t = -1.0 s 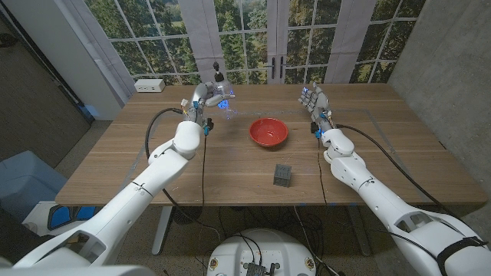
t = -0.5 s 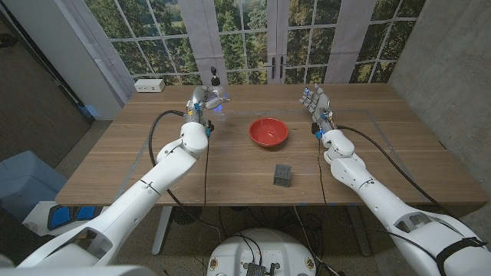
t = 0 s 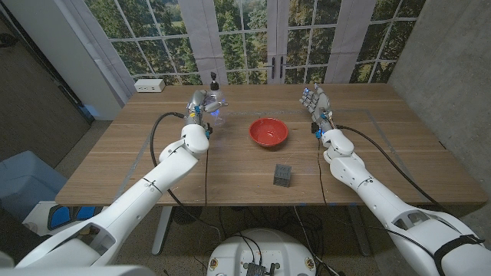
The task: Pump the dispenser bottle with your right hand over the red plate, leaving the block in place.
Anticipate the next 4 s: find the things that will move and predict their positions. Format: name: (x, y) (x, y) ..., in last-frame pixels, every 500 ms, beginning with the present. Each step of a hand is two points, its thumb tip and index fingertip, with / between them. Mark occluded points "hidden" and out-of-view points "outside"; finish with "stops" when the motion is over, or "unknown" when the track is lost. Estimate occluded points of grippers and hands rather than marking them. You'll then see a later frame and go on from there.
clear dispenser bottle: (217, 106) (217, 112) (218, 117) (218, 117) (219, 117) (217, 117) (218, 116) (223, 122) (221, 133)
left robot hand: (228, 104)/(219, 96) (226, 109)/(219, 100) (227, 112)/(220, 104) (228, 114)/(220, 104) (229, 115)/(221, 105) (227, 117)/(219, 106) (226, 117)/(214, 101) (228, 116)/(212, 99) (229, 114)/(212, 96)

